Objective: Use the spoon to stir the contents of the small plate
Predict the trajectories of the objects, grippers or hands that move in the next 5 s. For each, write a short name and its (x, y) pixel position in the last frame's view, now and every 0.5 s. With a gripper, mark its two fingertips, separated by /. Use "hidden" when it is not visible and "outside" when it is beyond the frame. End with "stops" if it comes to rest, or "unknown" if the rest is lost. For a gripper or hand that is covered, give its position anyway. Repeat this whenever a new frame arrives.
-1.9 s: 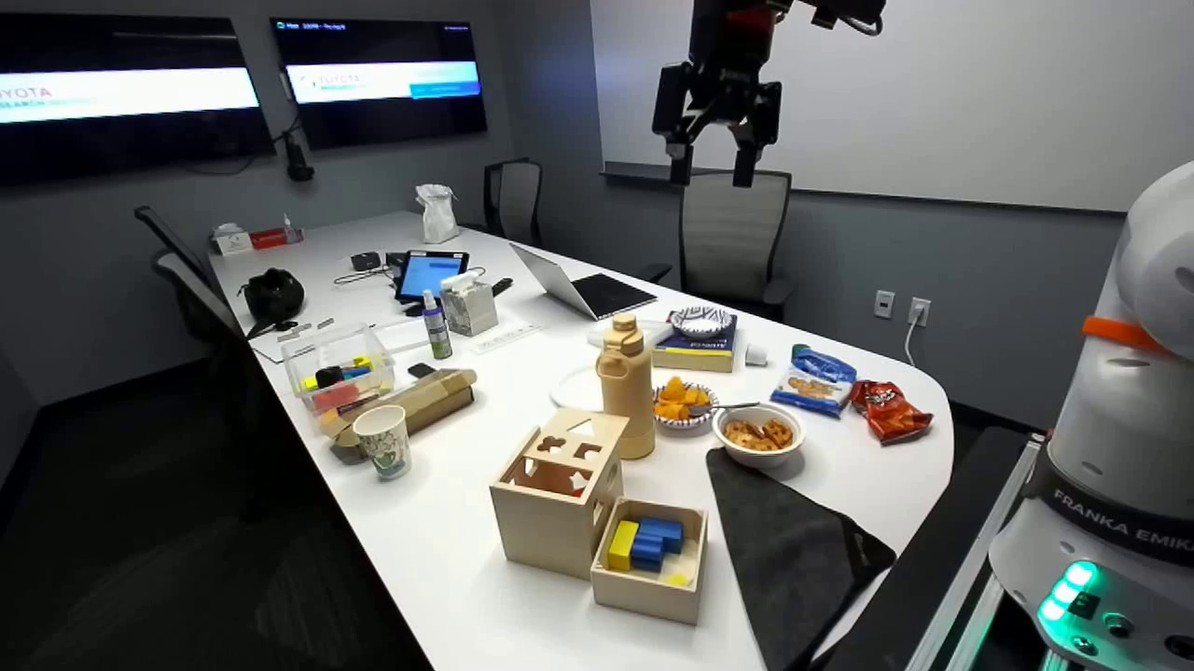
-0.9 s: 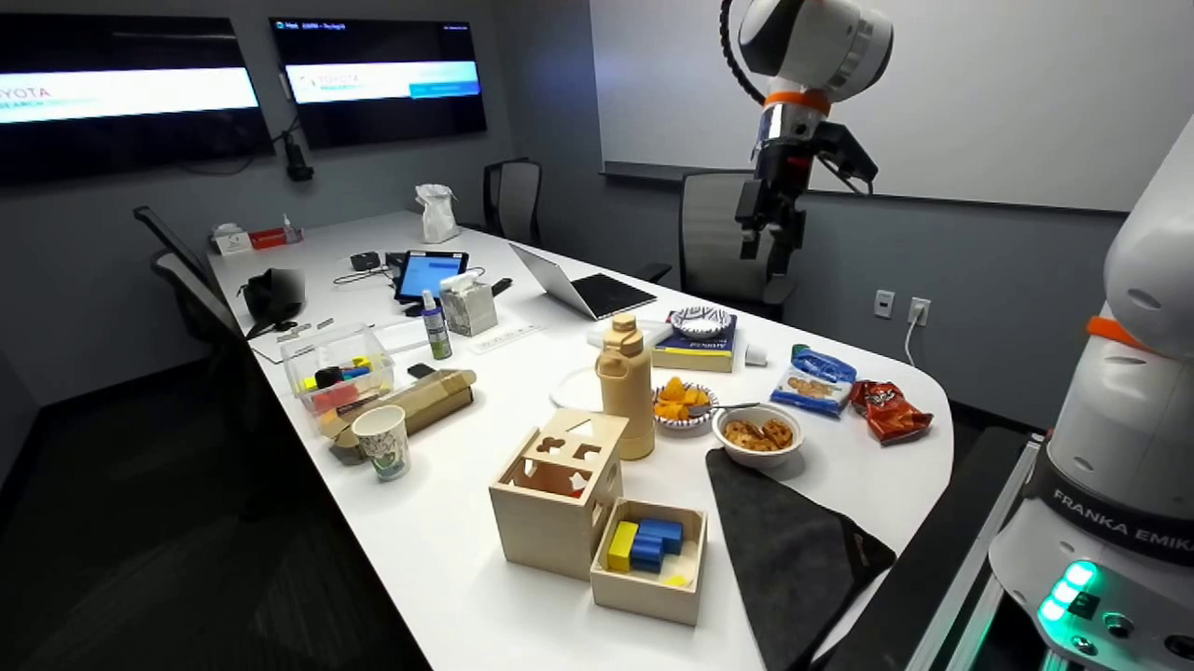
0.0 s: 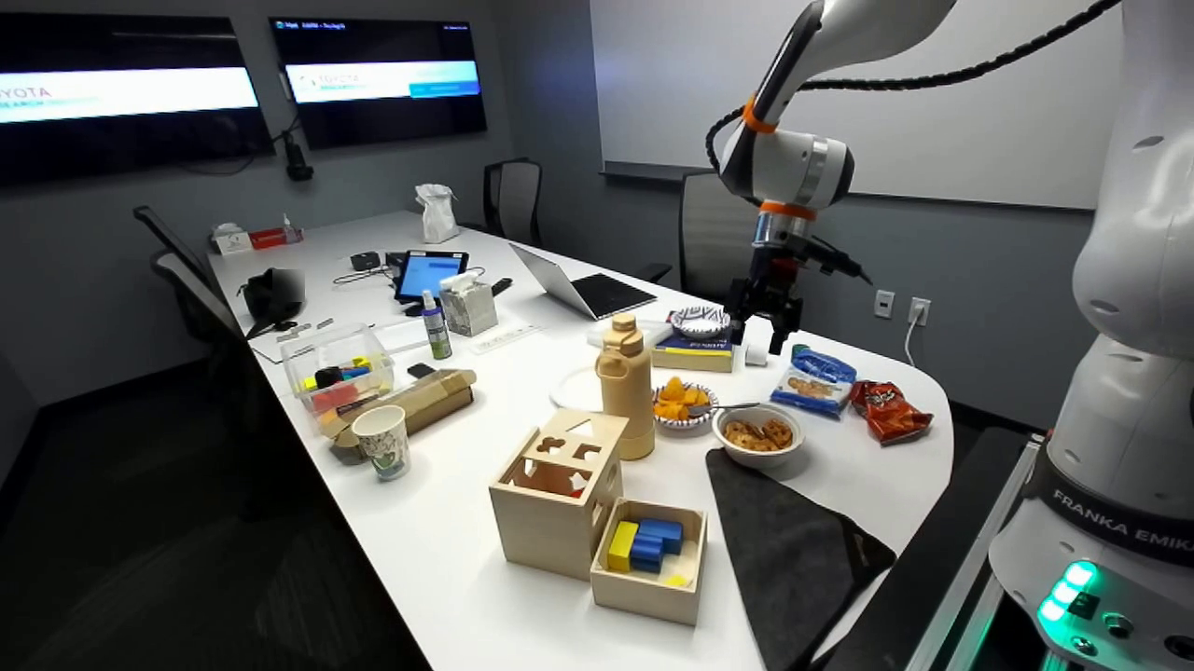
metal spoon: (718, 408) (718, 408) (718, 408) (718, 408) (718, 408) (718, 408) (713, 404) (713, 400) (715, 388) stops
gripper: (774, 355)/(738, 347) (775, 378)/(740, 364) (771, 397)/(736, 378) (765, 412)/(731, 389) (766, 421)/(732, 396) (756, 421)/(736, 405) (745, 416)/(743, 415) (747, 410)/(746, 409) (761, 386)/(760, 385) (757, 377)/(756, 376) (748, 371)/(746, 370)

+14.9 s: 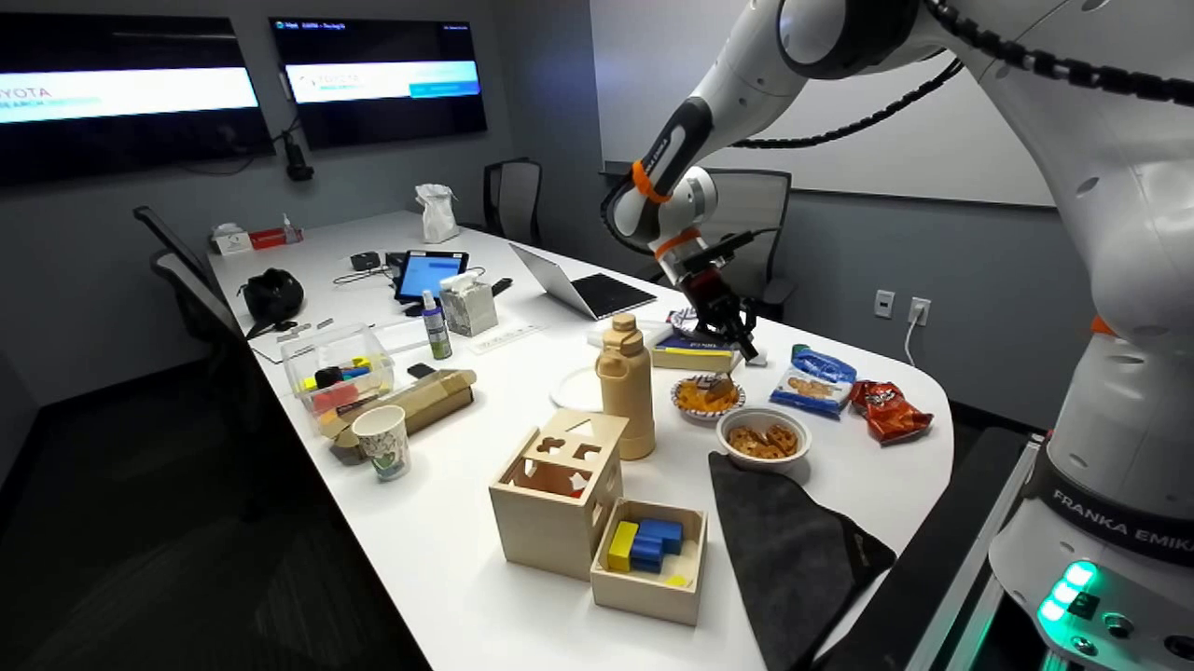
metal spoon: (729, 376) (719, 379) (700, 384) (708, 382) (717, 380) (721, 380) (709, 386) (704, 378) (720, 373) (721, 379) (721, 385)
small patterned plate with orange chips: (707, 399) (699, 410) (685, 414) stops
gripper: (756, 357)/(754, 358) (752, 360)/(751, 361) (734, 364)/(733, 364) (728, 363)/(727, 363) (745, 357)/(744, 358) (755, 356)/(753, 356) (747, 359)/(745, 359) (740, 358)/(738, 358) (752, 354)/(750, 354) stops

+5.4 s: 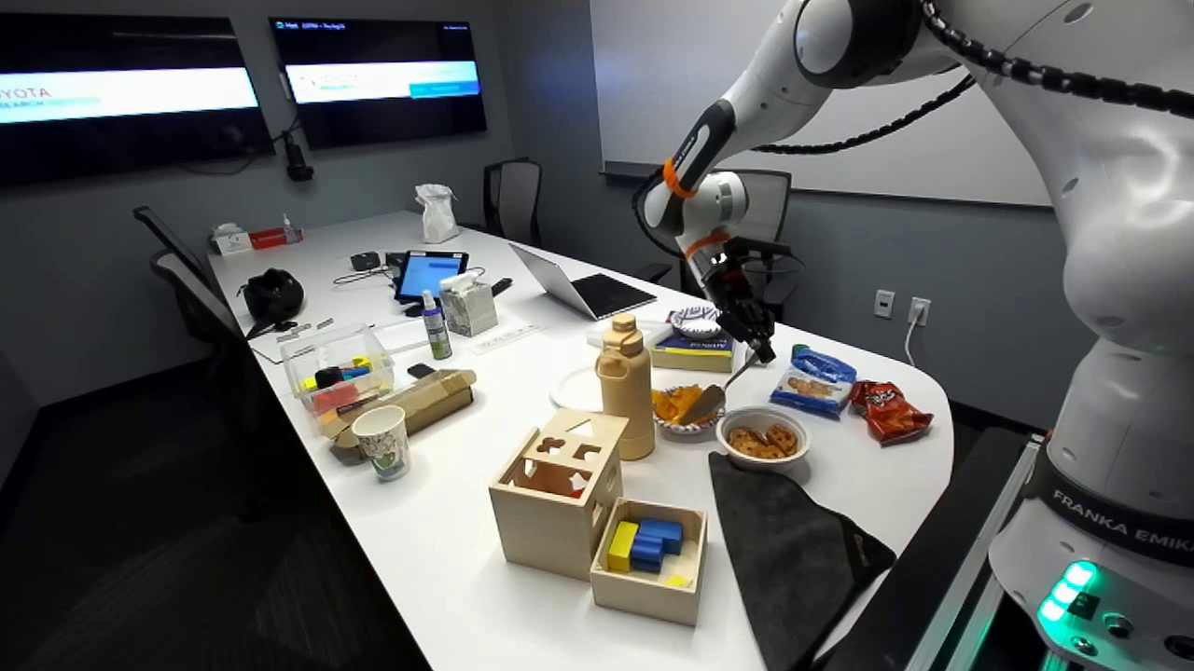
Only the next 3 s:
metal spoon: (722, 390) (716, 391) (713, 392) (716, 396) (720, 402) (725, 409) (728, 414)
gripper: (773, 360)/(771, 360) (768, 368)/(766, 368) (759, 375)/(758, 375) (762, 385)/(761, 385) (769, 394)/(768, 394) (766, 405)/(764, 405) (777, 410)/(753, 408)

